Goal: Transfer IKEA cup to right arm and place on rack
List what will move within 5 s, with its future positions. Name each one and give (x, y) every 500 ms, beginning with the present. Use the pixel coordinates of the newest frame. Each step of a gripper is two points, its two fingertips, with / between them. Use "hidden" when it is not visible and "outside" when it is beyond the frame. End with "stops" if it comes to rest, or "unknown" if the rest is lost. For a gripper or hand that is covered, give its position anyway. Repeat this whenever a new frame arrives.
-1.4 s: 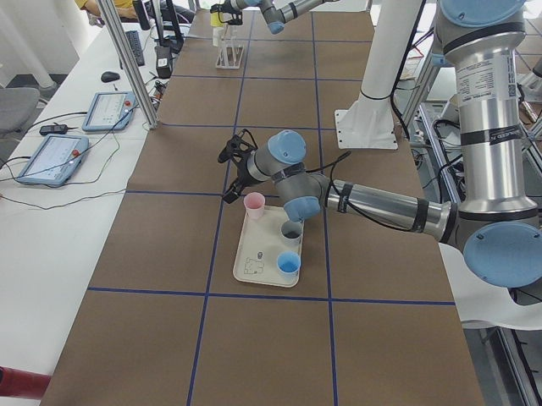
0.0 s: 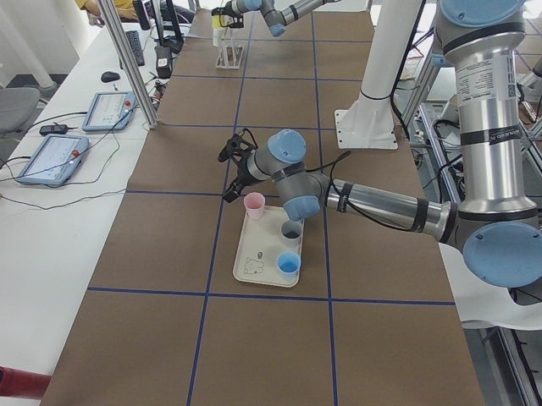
yellow cup: (218, 22) (218, 24) (218, 26) (219, 28) (222, 31) (225, 35) stops
robot's left gripper: (225, 196)/(239, 175) (225, 196)/(239, 175) (225, 196)/(239, 175) (225, 195)/(239, 175) (224, 194)/(239, 173) (224, 190)/(238, 169) (225, 191)/(238, 170) (233, 202)/(243, 181) (240, 218)/(247, 198) (248, 217)/(253, 199) (250, 211)/(252, 207)
robot's right gripper: (222, 15)/(214, 15) (224, 15)/(213, 16) (223, 15)/(211, 15) (220, 17)/(208, 15) (227, 32)/(214, 21) (234, 36)/(223, 24) (236, 36)/(225, 25) (248, 45)/(236, 38) (253, 50)/(241, 43) stops

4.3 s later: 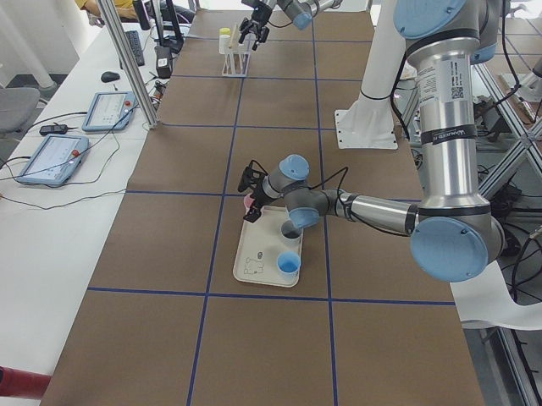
pink cup: (254, 206) (253, 203) (252, 200) (251, 165) (249, 117) hidden hidden hidden hidden hidden hidden
robot's left gripper: (246, 218)/(252, 198) (249, 214)/(253, 204) (251, 208)/(251, 207) (242, 190)/(242, 189) (246, 130)/(246, 130) (264, 85)/(264, 85) (271, 78)/(272, 77) (270, 79)/(271, 79) (269, 82)/(270, 81) stops
robot's right gripper: (254, 50)/(241, 44) (254, 51)/(241, 44) (254, 51)/(242, 45) (258, 57)/(245, 51) (267, 69)/(251, 63) (273, 81)/(256, 74) (277, 83)/(259, 78) (282, 86)/(264, 81) stops

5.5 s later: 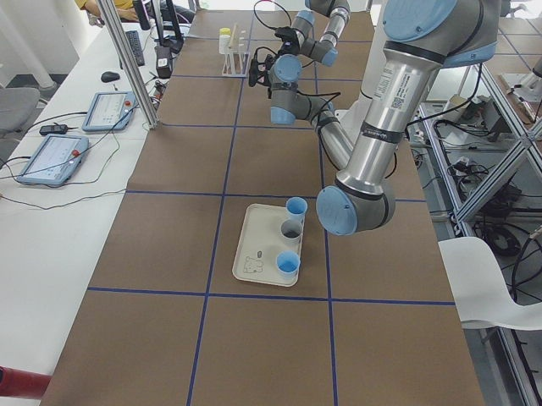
pink cup: hidden hidden hidden hidden (229, 43) (218, 33) (208, 23) (204, 20) (212, 28) (216, 33) (218, 38)
robot's left gripper: (270, 85)/(270, 85) (270, 87)/(271, 80) (258, 101)/(262, 78) (233, 139)/(243, 119) (214, 176)/(231, 160) (217, 191)/(236, 175) (221, 193)/(239, 177) stops
robot's right gripper: (282, 83)/(265, 78) (279, 83)/(265, 79) (272, 82)/(259, 77) (257, 72)/(246, 64) (234, 44)/(223, 33) (215, 14)/(203, 6) (203, 9)/(191, 4) (210, 20)/(200, 17) (219, 26)/(209, 24) (224, 29)/(214, 28) (225, 32)/(216, 31)

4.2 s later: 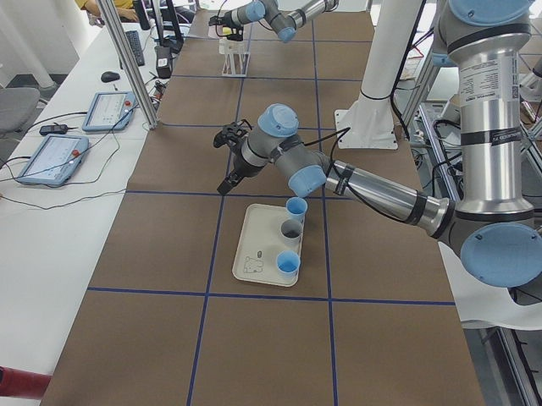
pink cup: (214, 30) (217, 35) (219, 39) (221, 43) (221, 46) stops
robot's left gripper: (222, 193)/(241, 176) (222, 193)/(241, 176) (222, 194)/(240, 177) (222, 194)/(240, 177) (222, 194)/(240, 177) (222, 194)/(241, 177) (222, 194)/(241, 177) (223, 202)/(241, 184) (238, 232)/(255, 214) (252, 276)/(268, 255) (262, 288)/(277, 266)
robot's right gripper: (221, 27)/(211, 25) (224, 30)/(215, 29) (226, 33)/(216, 32) (227, 35)/(217, 35) (229, 35)/(216, 35) (226, 34)/(213, 31) (230, 37)/(216, 25) (239, 52)/(227, 36) (259, 67)/(246, 55) (268, 65)/(254, 53) (272, 68)/(258, 57)

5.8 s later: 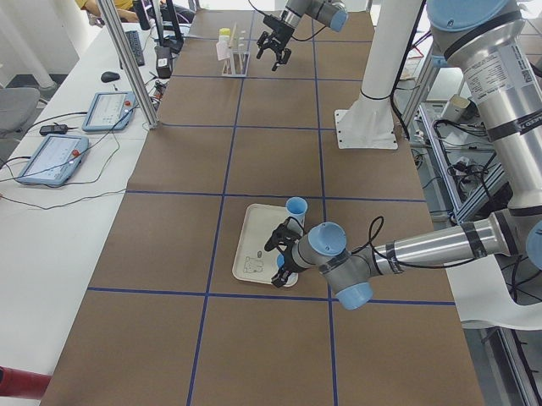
blue cup: (288, 266) (288, 266) (287, 265) (285, 263) (274, 246) (254, 217) (235, 188) (246, 121) hidden hidden hidden
robot's left gripper: (274, 279)/(288, 259) (277, 277)/(285, 264) (277, 275)/(283, 266) (278, 270)/(280, 267) (276, 259)/(276, 258) (251, 246)/(252, 246) (228, 197)/(228, 196) (245, 124)/(245, 123) (257, 100)/(258, 99) (260, 98)/(261, 97) (262, 97)/(262, 97)
robot's right gripper: (273, 71)/(259, 59) (273, 71)/(259, 60) (273, 71)/(259, 60) (272, 71)/(258, 59) (272, 72)/(258, 60) (273, 78)/(259, 67) (274, 91)/(260, 80) (274, 91)/(259, 80) (254, 79)/(241, 66) (243, 68)/(229, 57) (266, 78)/(250, 74)

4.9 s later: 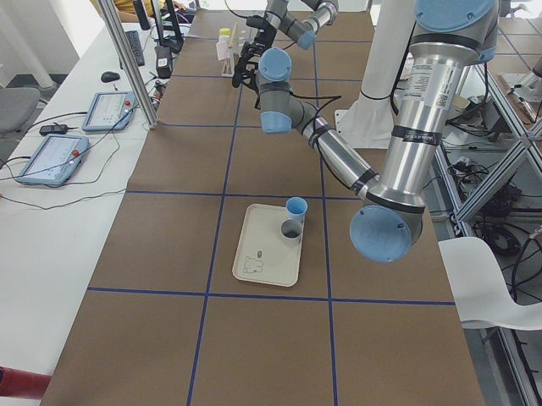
robot's left gripper: (262, 97)/(262, 97) (264, 94)/(264, 93) (269, 87)/(269, 87) (272, 83)/(272, 82) (273, 84)/(273, 84) (274, 86)/(274, 86) (273, 89)/(274, 89) stops
robot's right gripper: (260, 74)/(244, 69) (278, 88)/(260, 85) (282, 90)/(263, 86) (290, 95)/(270, 91) (294, 95)/(273, 91) (293, 94)/(273, 90) (293, 93)/(273, 89) (293, 93)/(273, 89) (293, 93)/(273, 89) (293, 92)/(273, 88) (289, 93)/(274, 90)

